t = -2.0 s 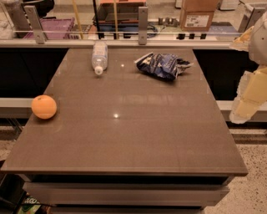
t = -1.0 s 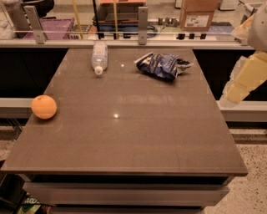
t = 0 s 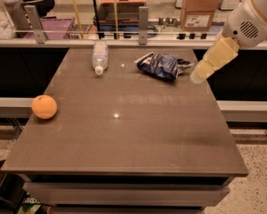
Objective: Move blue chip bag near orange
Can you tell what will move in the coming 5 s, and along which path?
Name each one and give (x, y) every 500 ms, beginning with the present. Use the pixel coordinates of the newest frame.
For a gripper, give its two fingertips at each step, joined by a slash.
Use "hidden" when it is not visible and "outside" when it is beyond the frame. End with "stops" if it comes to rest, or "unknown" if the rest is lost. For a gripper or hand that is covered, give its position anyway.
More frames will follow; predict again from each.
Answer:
robot gripper: (195, 80)/(217, 38) (186, 74)/(208, 39) (178, 68)/(198, 41) (171, 64)/(190, 43) (168, 66)/(184, 47) (165, 67)/(179, 50) (163, 71)/(177, 53) (161, 74)/(176, 56) (158, 74)/(174, 57) (156, 75)/(171, 58) (157, 77)/(171, 61)

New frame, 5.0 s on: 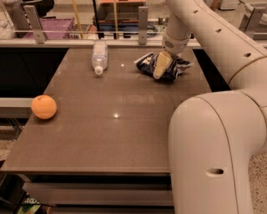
blue chip bag: (163, 66) (162, 65) (161, 64) (160, 63) (159, 62) (157, 59) (154, 57) (147, 58) (141, 63) (131, 72) (118, 80)
robot gripper: (157, 77)/(171, 61) (159, 75)/(169, 64) (161, 73)/(166, 66) (161, 71)/(165, 66) (161, 69)/(164, 65) (158, 66)/(162, 62) (156, 63)/(160, 59) (150, 64)/(154, 60) (143, 71)/(147, 66) (134, 80)/(138, 75) (122, 89)/(126, 84)

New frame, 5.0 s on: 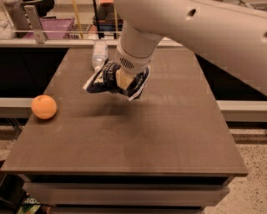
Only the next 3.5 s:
blue chip bag: (118, 80) (107, 84) (100, 89) (96, 94) (91, 99) (90, 101) (88, 103) (87, 104)
robot gripper: (122, 89)/(126, 84) (113, 94)/(117, 89) (105, 99)/(109, 94) (99, 105)/(103, 99) (93, 110)/(97, 104) (91, 113)/(95, 107) (88, 115)/(93, 109) (87, 117)/(93, 109)

